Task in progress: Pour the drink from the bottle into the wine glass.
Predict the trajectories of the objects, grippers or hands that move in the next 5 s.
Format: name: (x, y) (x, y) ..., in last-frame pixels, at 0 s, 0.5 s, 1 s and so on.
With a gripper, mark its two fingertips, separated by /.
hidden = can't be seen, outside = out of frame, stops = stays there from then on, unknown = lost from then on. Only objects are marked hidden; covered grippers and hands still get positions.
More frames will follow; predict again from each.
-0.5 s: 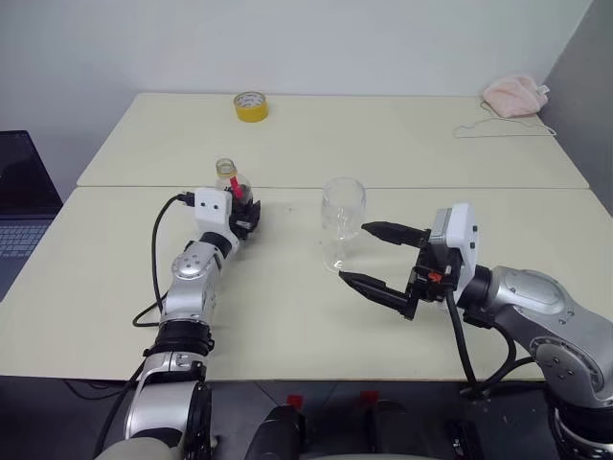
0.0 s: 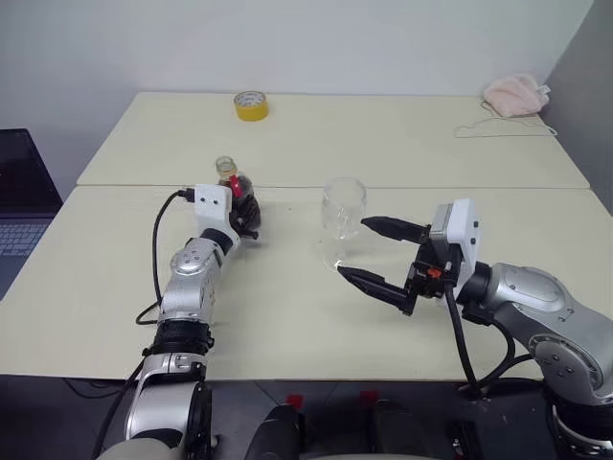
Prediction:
plastic bottle with red label: (237, 195) (264, 180) (292, 165) (297, 164) (303, 156) (305, 149) (306, 144) (306, 141) (305, 139) stops
left gripper: (224, 197)/(254, 199) (251, 177)/(277, 188) (279, 156)/(301, 176) (293, 148)/(298, 176) (306, 139)/(300, 170) (312, 132)/(302, 163) (314, 126)/(303, 158) (315, 122)/(304, 154) (313, 120)/(303, 152) (311, 118)/(302, 150) (310, 116)/(302, 149)
right gripper: (360, 221)/(337, 268) (368, 210)/(341, 253) (376, 198)/(346, 238) (376, 196)/(345, 233) (374, 195)/(343, 233) (373, 195)/(342, 233) (373, 195)/(342, 233) (371, 197)/(341, 235) stops

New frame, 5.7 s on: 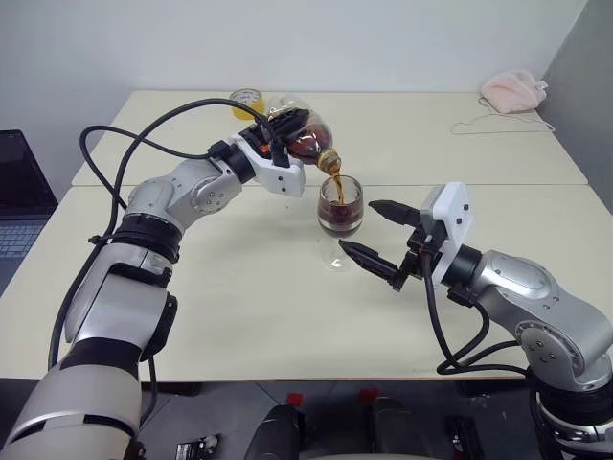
plastic bottle with red label: (301, 131) (301, 130) (301, 131) (301, 135) (298, 149) (260, 175) (228, 195) (220, 193) (221, 190) stops
left gripper: (309, 112)/(301, 145) (308, 112)/(301, 145) (309, 112)/(301, 145) (310, 117)/(301, 149) (302, 129)/(297, 163) (255, 166)/(269, 182) (215, 194)/(244, 196) (207, 191)/(235, 193) (207, 189)/(234, 191) (204, 189)/(236, 191) (197, 192)/(244, 194)
right gripper: (368, 203)/(338, 241) (367, 205)/(337, 243) (367, 205)/(337, 244) (366, 206)/(337, 245) (365, 207)/(335, 246) (361, 211)/(333, 254) (356, 214)/(330, 261) (353, 212)/(327, 266) (352, 209)/(329, 261) stops

